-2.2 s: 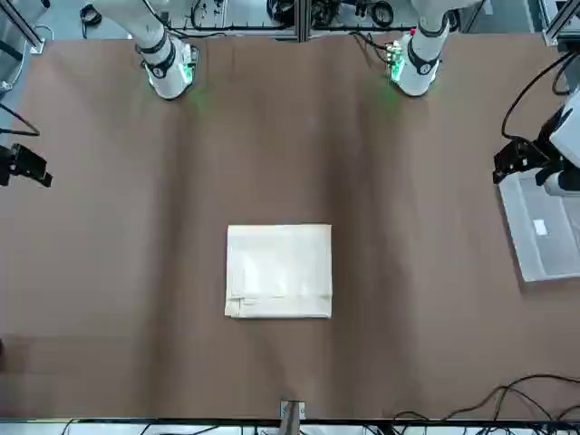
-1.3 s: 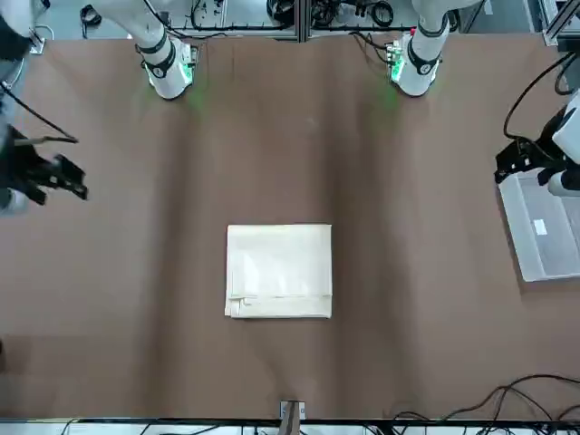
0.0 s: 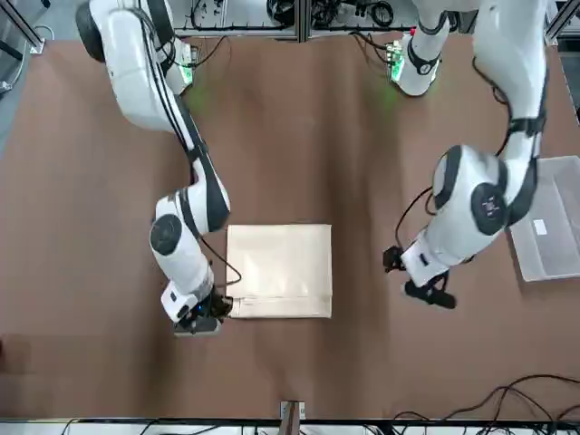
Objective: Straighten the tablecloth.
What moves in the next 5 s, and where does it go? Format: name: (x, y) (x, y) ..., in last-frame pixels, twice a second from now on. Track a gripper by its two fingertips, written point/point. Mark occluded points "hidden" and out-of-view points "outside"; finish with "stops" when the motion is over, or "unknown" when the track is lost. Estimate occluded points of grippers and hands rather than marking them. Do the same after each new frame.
left gripper: (231, 303)/(220, 318) (239, 301)/(228, 317) (247, 300)/(237, 316) (254, 295)/(245, 312) stops
right gripper: (386, 269)/(410, 289) (357, 282)/(377, 297) (328, 294)/(345, 305) (317, 293)/(330, 300) (315, 290)/(326, 297) (317, 288)/(323, 293) (317, 287)/(322, 292) (315, 282)/(320, 286) (308, 262)/(312, 267) (300, 239)/(305, 243) (294, 219)/(299, 223)

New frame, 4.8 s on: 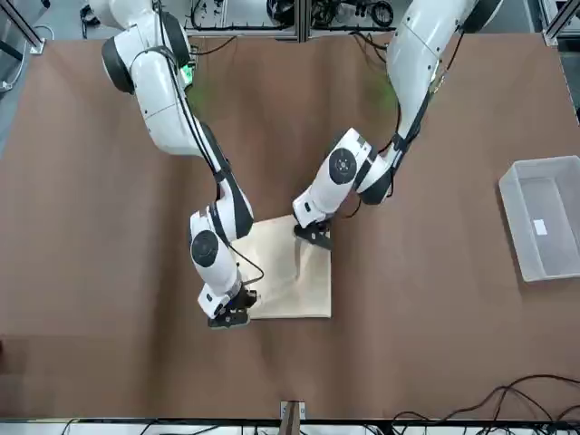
white tablecloth: (278, 266) (278, 263) (277, 258) (275, 252) (274, 245) (273, 239) stops
left gripper: (255, 295)/(246, 311) (255, 295)/(246, 311) (255, 295)/(246, 311) (255, 296)/(247, 311) (255, 296)/(247, 313) (255, 296)/(247, 314) (246, 290)/(234, 309) (229, 279)/(213, 300) (222, 258)/(204, 274) (217, 234)/(199, 244) (222, 241)/(208, 250)
right gripper: (297, 227)/(303, 230) (289, 208)/(295, 212) (283, 191)/(289, 195) (279, 182)/(286, 186) (279, 183)/(291, 191) (279, 185)/(295, 196) (306, 197)/(325, 210) (350, 216)/(371, 231) (398, 217)/(426, 224) (447, 212)/(485, 210) (469, 179)/(509, 179)

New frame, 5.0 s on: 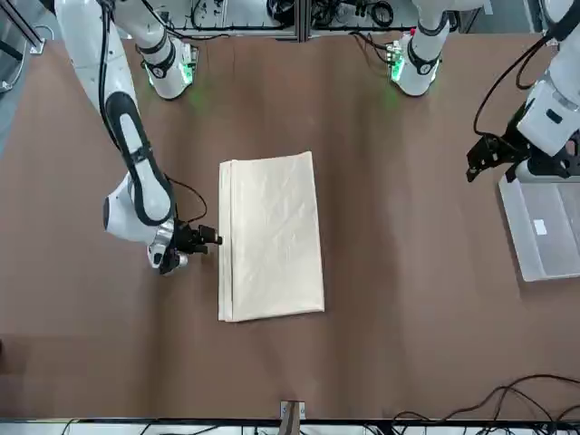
white tablecloth: (270, 237) (270, 237) (270, 237) (270, 237) (271, 238) (264, 240) (225, 246) (183, 231) (150, 225) (132, 218) (133, 222)
left gripper: (222, 241)/(208, 250) (228, 240)/(216, 250) (234, 240)/(221, 248) (239, 237)/(227, 244) (240, 238)/(230, 243) (228, 244)/(223, 246) (192, 241)/(187, 242) (150, 225)/(146, 227) (118, 217)/(113, 218) (101, 210)/(96, 212) (96, 207)/(86, 219)
right gripper: (469, 179)/(509, 179) (473, 178)/(512, 178) (473, 176)/(512, 175) (475, 173)/(514, 173) (477, 171)/(516, 170) (480, 172)/(519, 170) stops

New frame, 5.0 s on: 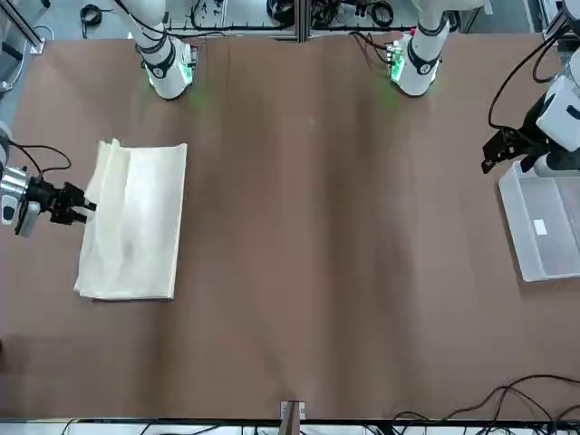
left gripper: (96, 207)/(86, 219) (91, 204)/(81, 225) (97, 207)/(87, 223) (100, 210)/(92, 222) (102, 212)/(95, 220) (105, 213)/(98, 219) (109, 213)/(103, 217) (112, 212)/(108, 215) (125, 208)/(121, 211) (151, 209)/(147, 212) (187, 209)/(182, 213)

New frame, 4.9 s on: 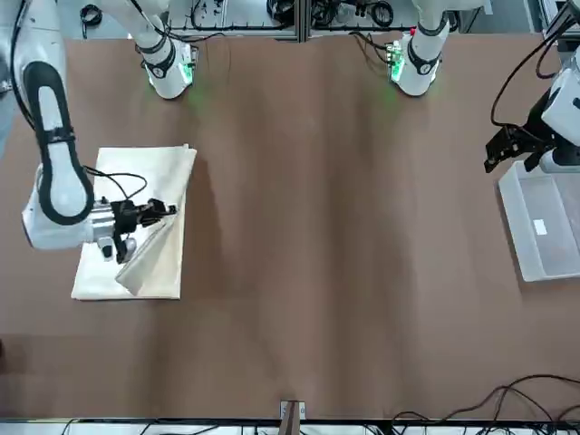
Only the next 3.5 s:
white tablecloth: (137, 223) (169, 228) (209, 232) (229, 234) stops
left gripper: (176, 209)/(171, 213) (231, 208)/(226, 211) (278, 202)/(270, 208) (282, 203)/(266, 215) (222, 215)/(199, 230) (139, 212)/(108, 227) (67, 191)/(26, 196) (60, 178)/(18, 180)
right gripper: (487, 171)/(527, 170) (490, 171)/(529, 170) (492, 171)/(531, 170) (493, 171)/(532, 170) (494, 171)/(534, 170) (499, 171)/(540, 169) stops

